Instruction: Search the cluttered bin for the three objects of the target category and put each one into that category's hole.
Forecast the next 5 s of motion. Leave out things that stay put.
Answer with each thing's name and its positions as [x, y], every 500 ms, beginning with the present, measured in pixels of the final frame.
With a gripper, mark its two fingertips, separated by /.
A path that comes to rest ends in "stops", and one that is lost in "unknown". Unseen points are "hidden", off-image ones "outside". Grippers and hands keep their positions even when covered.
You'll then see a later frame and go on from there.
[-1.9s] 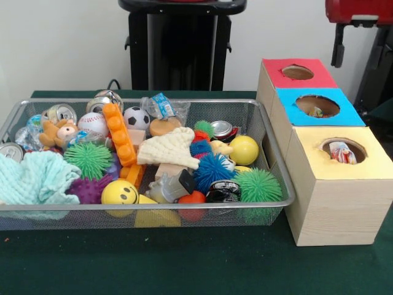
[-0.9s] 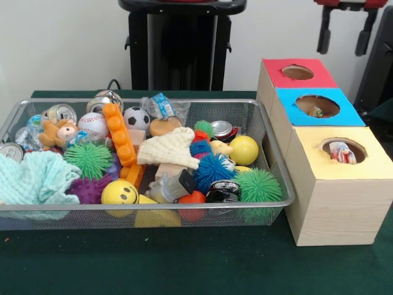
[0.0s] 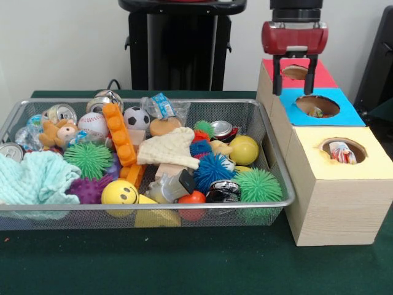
gripper: [305, 94]/[283, 94] [320, 88]/[300, 89] [313, 86]/[294, 87] [313, 82]/[293, 83] [303, 69]/[283, 69] [311, 64]/[290, 64] [313, 61]/[292, 61] [315, 62]/[295, 62] [320, 69]/[299, 69] [321, 83]/[300, 83] [327, 93]/[305, 94]

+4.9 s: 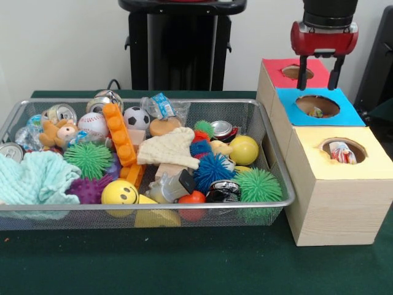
gripper: [325, 91]/[303, 91] [336, 101]/[314, 102] [351, 107]/[330, 108] [346, 107]/[325, 108] [347, 107]/[325, 109] [347, 108]/[325, 110] [346, 108]/[324, 112] [344, 108]/[322, 114] [341, 107]/[320, 114] [316, 88]/[294, 94] [288, 73]/[266, 77]

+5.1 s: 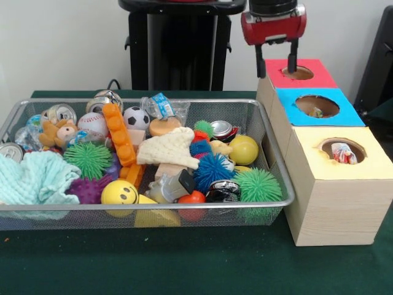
gripper: [285, 76]/[263, 79] [303, 74]/[285, 78] [306, 72]/[288, 75] [310, 75]/[291, 78] [323, 78]/[303, 80] [332, 82]/[312, 84] [314, 86]/[294, 87] [306, 89]/[287, 90] stops

